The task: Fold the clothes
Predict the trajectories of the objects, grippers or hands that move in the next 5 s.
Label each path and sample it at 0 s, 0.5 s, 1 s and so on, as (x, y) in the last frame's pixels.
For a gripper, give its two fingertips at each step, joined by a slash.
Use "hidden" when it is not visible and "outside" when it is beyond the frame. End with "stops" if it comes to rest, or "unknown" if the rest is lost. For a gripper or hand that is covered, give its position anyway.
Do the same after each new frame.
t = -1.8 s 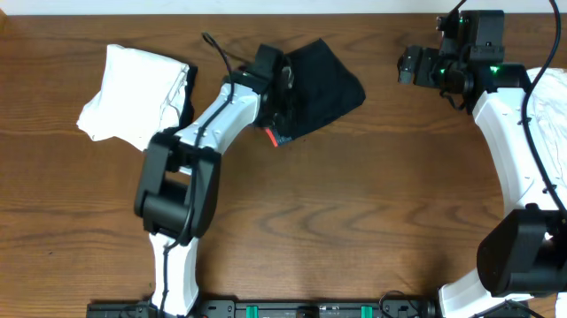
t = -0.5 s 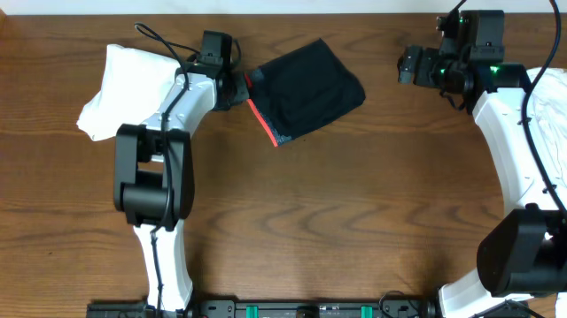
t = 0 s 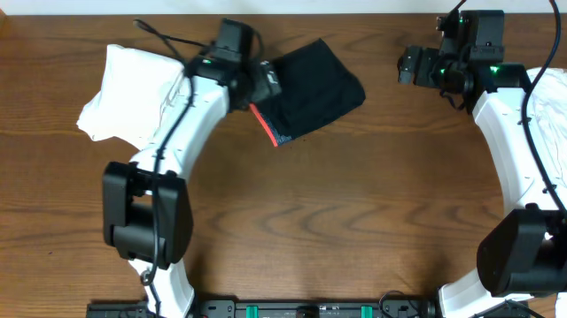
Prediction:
black shorts with red waistband: (305, 92) (305, 92) (305, 92) (305, 92) (305, 92) (304, 92) (303, 91) (307, 96) (290, 92) (250, 67) (204, 49)
robot's left gripper: (237, 97)/(274, 83) (247, 105)/(283, 87) (249, 117)/(282, 99) (254, 121)/(287, 104) (255, 120)/(286, 105) (263, 117)/(281, 108) (272, 113)/(278, 110) (272, 110)/(277, 110) (260, 88)/(265, 88) (221, 59)/(225, 58) (185, 33)/(190, 32)

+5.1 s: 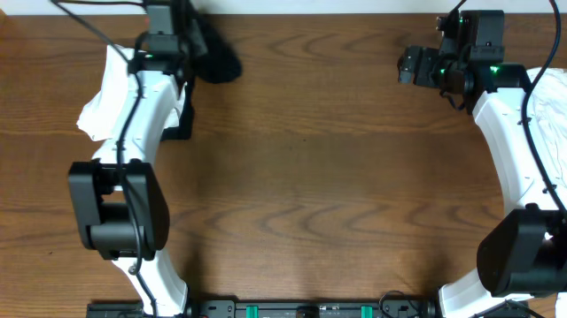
black shorts with red waistband: (195, 46) (148, 55) (146, 68) (147, 81) (147, 96) (145, 100) stops
folded white garment: (136, 96) (136, 96) (135, 98) (135, 105) (134, 113) stops
folded plain dark garment: (157, 101) (157, 101) (157, 101) (156, 106) (155, 113) stops
robot's left gripper: (174, 33)/(178, 32) (113, 50)/(117, 46) (115, 85)/(117, 80) (119, 105)/(121, 100) (117, 144)/(137, 118) (101, 142)/(132, 112) (99, 108)/(109, 101) (95, 131)/(100, 126) (98, 135)/(102, 132) (119, 103)/(123, 99) (152, 128)/(153, 127)

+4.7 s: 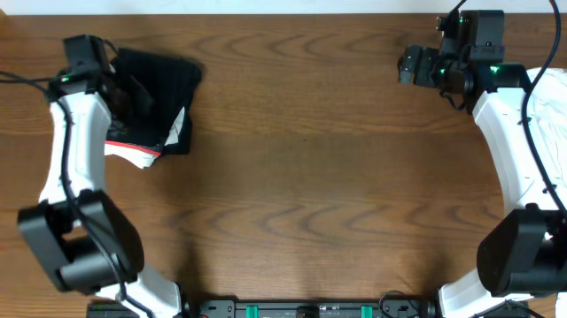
robot's left gripper: (141, 113)/(144, 111) (154, 127)/(154, 127) (146, 92)/(164, 79) (142, 99)/(178, 73) stops
robot's right gripper: (399, 62)/(442, 70) (399, 62)/(442, 70) (399, 62)/(442, 70) (399, 62)/(442, 70) (399, 62)/(442, 70) (413, 50)/(467, 51) (484, 199)/(557, 185) (462, 237)/(526, 224) (435, 175)/(490, 170) (422, 168)/(471, 169) (419, 170)/(467, 173)

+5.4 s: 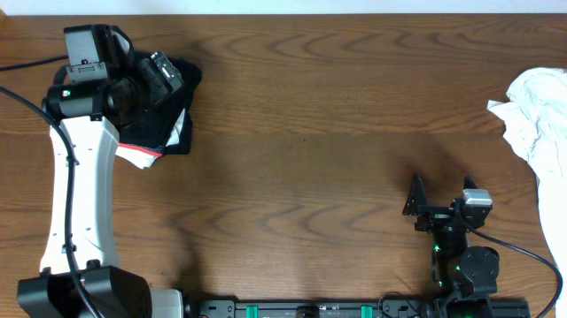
robot's left gripper: (142, 99)/(178, 73) (142, 99)/(178, 73) (142, 99)/(178, 73) (138, 91)/(177, 66) (163, 115)/(209, 103) (177, 161)/(217, 156) (162, 179)/(204, 173) (157, 179)/(204, 178) stops

